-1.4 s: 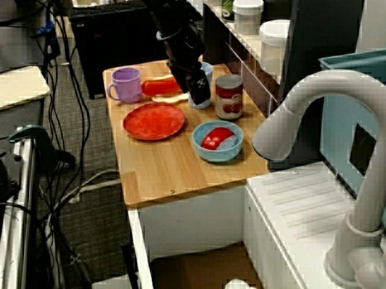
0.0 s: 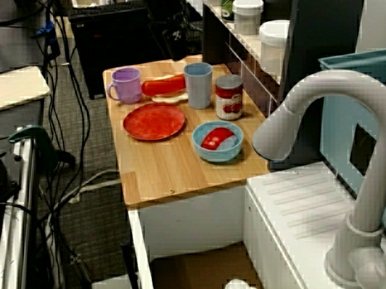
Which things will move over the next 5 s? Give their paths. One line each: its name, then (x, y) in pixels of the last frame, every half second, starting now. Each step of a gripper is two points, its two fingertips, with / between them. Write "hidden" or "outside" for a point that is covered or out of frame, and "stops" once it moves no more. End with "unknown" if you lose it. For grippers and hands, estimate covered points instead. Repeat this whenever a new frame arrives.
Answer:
red toy sausage: (170, 85) (170, 85) (170, 85) (170, 85) (170, 85) (170, 85) (171, 81) (173, 73) (169, 65) (158, 67) (146, 68)
black robot gripper: (177, 59)/(183, 53) (172, 67)/(177, 60) (167, 74)/(171, 67) (171, 81)/(172, 71) (175, 87)/(173, 74) (177, 92)/(173, 79) (177, 92)/(174, 79) (178, 84)/(175, 71) (172, 77)/(169, 64) (160, 79)/(158, 66) (147, 81)/(146, 68)

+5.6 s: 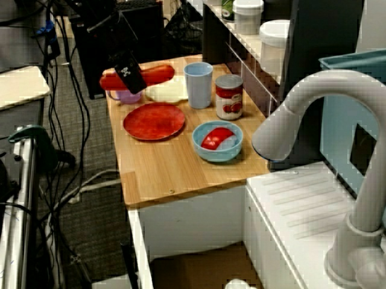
red toy sausage: (138, 78) (144, 94) (152, 102) (157, 115) stops
black robot gripper: (137, 92)/(137, 78) (145, 109)/(144, 94) (154, 117)/(153, 102) (158, 111)/(157, 97) (156, 98)/(156, 85) (151, 70)/(154, 60) (138, 64)/(145, 57) (124, 65)/(136, 59) (112, 66)/(126, 60) (105, 67)/(118, 62) (118, 73)/(127, 68)

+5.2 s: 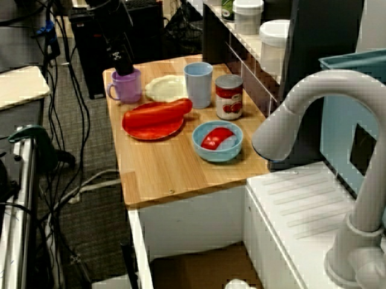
purple mug: (125, 85) (125, 85) (125, 85) (126, 85) (129, 83) (131, 79) (128, 67) (130, 76) (139, 95) (147, 112) (145, 126)
black robot gripper: (123, 75)/(130, 70) (124, 81)/(131, 74) (125, 87)/(132, 79) (132, 97)/(135, 87) (135, 94)/(136, 85) (135, 85)/(136, 77) (128, 73)/(131, 66) (127, 84)/(131, 77) (136, 104)/(140, 96) (144, 122)/(148, 114) (142, 137)/(146, 128)

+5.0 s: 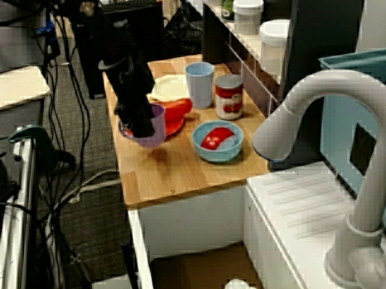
purple mug: (145, 126) (149, 136) (149, 139) stops
black robot gripper: (142, 137)/(146, 128) (144, 148)/(148, 139) (142, 152)/(150, 141) (141, 149)/(152, 136) (141, 133)/(152, 122) (144, 109)/(153, 99) (144, 97)/(152, 88) (142, 103)/(148, 96) (139, 109)/(145, 104) (138, 115)/(143, 111) (141, 121)/(146, 116)

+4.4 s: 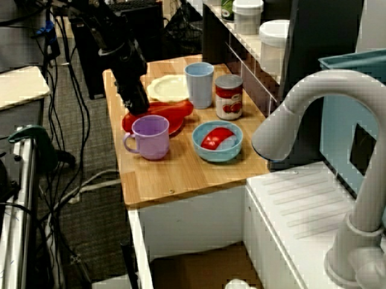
purple mug: (150, 138) (150, 140) (150, 143) (149, 149) (148, 158) stops
black robot gripper: (138, 114)/(142, 110) (140, 120)/(145, 115) (143, 125)/(148, 120) (145, 130)/(150, 125) (147, 134)/(151, 129) (146, 121)/(150, 116) (143, 115)/(148, 109) (145, 117)/(149, 109) (149, 118)/(151, 108) (152, 120)/(153, 108) (150, 122)/(151, 110)

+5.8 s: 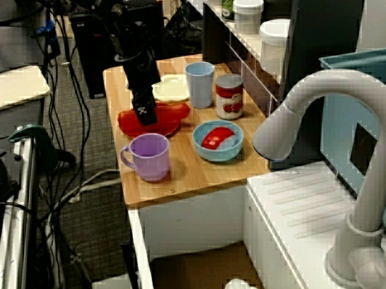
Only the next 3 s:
red toy sausage: (154, 115) (155, 88) (160, 67) (166, 60) (171, 64) (171, 68) (169, 63)
black robot gripper: (148, 125)/(149, 113) (150, 97)/(149, 85) (156, 78)/(154, 66) (162, 70)/(160, 59) (168, 74)/(166, 63) (168, 77)/(166, 67) (167, 73)/(165, 62)

